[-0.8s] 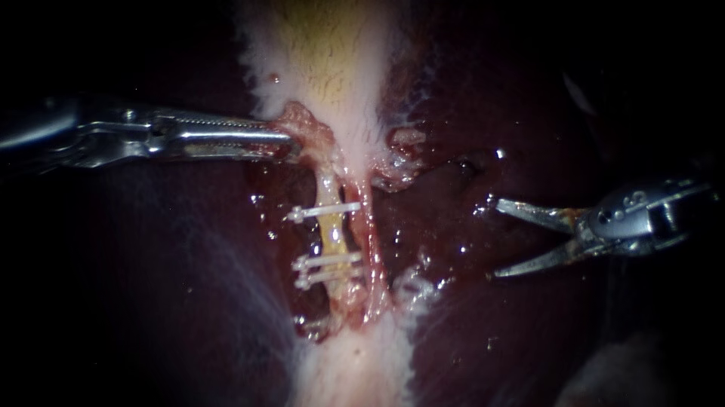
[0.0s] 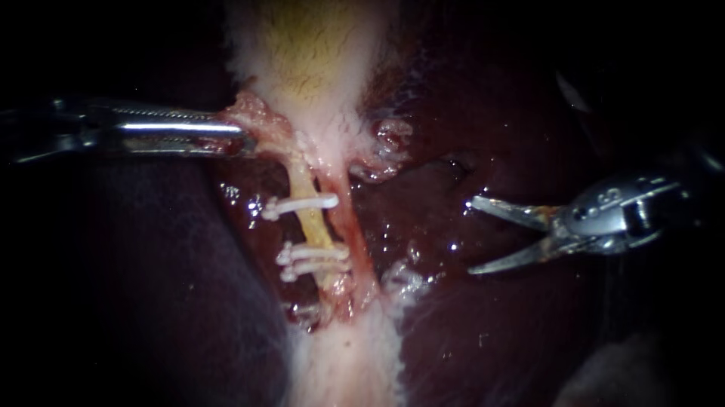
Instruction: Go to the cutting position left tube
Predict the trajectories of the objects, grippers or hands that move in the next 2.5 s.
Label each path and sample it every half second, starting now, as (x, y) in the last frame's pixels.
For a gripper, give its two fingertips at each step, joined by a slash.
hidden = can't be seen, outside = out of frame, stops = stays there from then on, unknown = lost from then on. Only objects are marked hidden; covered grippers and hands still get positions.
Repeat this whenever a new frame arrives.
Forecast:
left gripper: (255, 135)/(252, 149) (259, 137)/(255, 152) (262, 139)/(259, 154) (263, 140)/(260, 155) stops
right gripper: (471, 201)/(468, 271) (388, 214)/(384, 280) (321, 222)/(317, 283) (313, 214)/(308, 274) (284, 224)/(280, 281) (262, 232)/(257, 286)

